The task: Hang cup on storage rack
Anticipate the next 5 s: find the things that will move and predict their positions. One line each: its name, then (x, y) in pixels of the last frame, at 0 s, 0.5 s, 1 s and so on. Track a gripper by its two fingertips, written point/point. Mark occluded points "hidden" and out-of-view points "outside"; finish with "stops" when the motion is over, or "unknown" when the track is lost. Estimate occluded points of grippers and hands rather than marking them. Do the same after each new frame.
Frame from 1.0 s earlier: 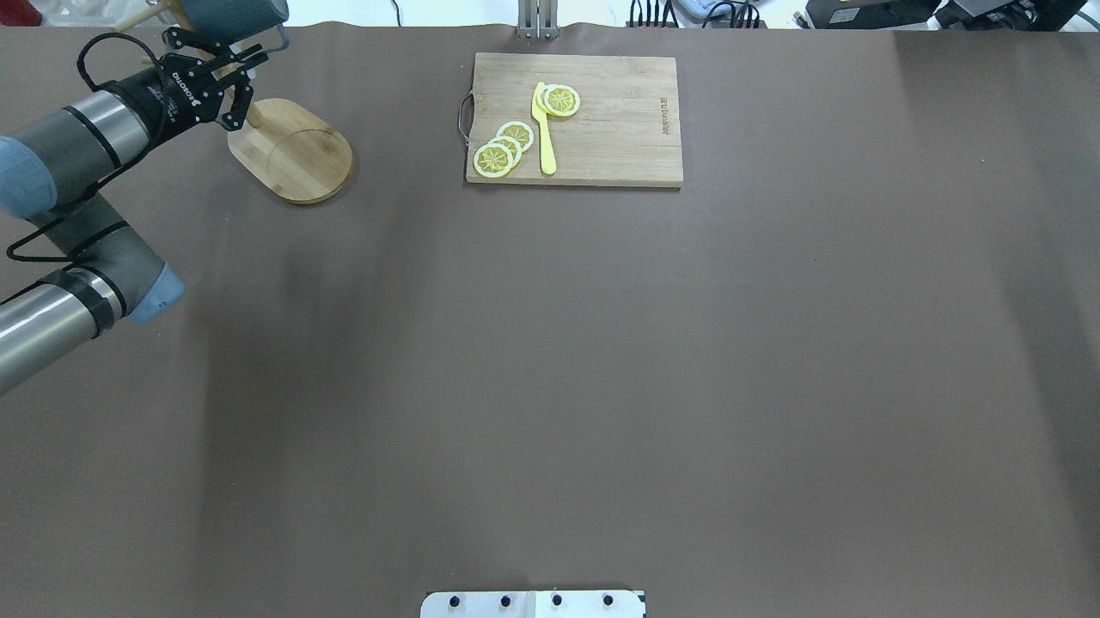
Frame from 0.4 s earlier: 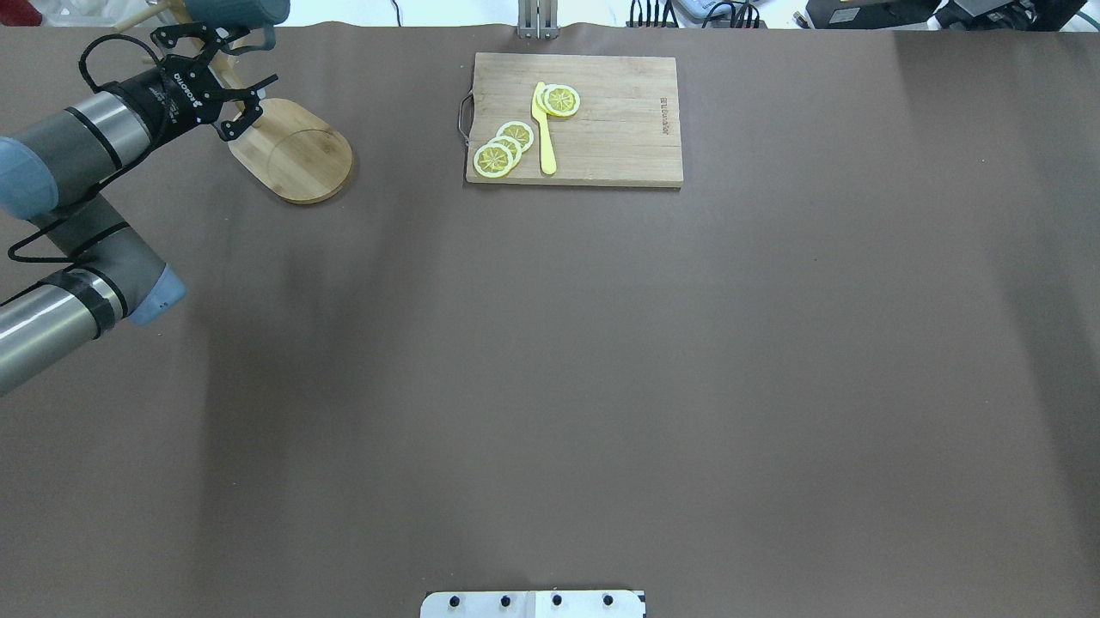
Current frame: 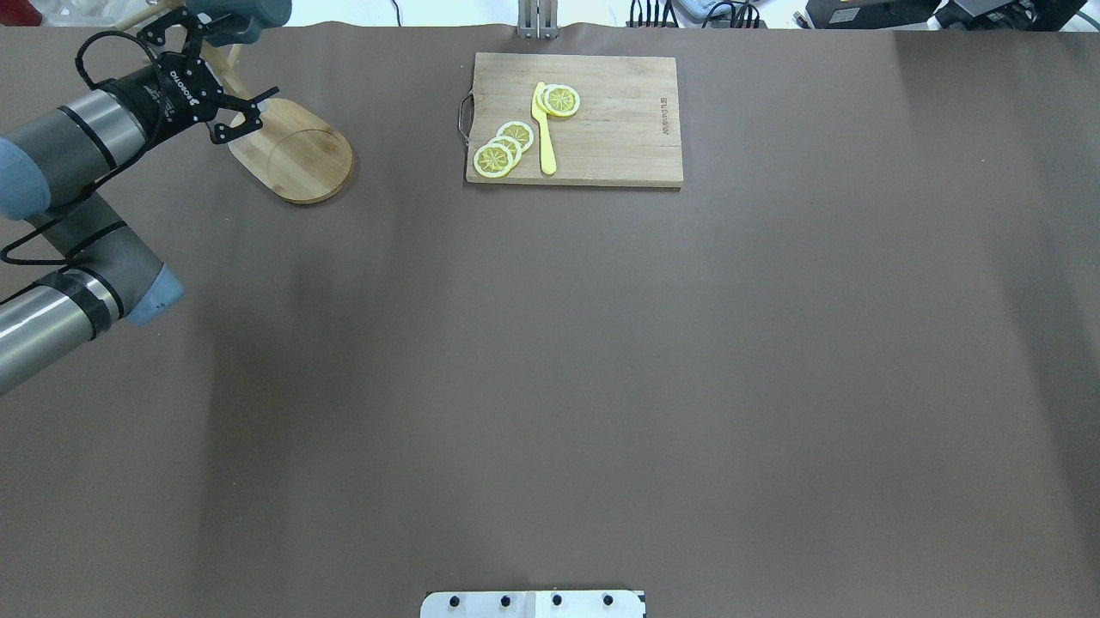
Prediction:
robot's left gripper: (281, 89)/(240, 24) (263, 98)/(218, 30) (243, 104)/(192, 32) (218, 149)/(177, 75) (145, 156)/(136, 120) (53, 137)/(80, 156) outside outside outside outside outside

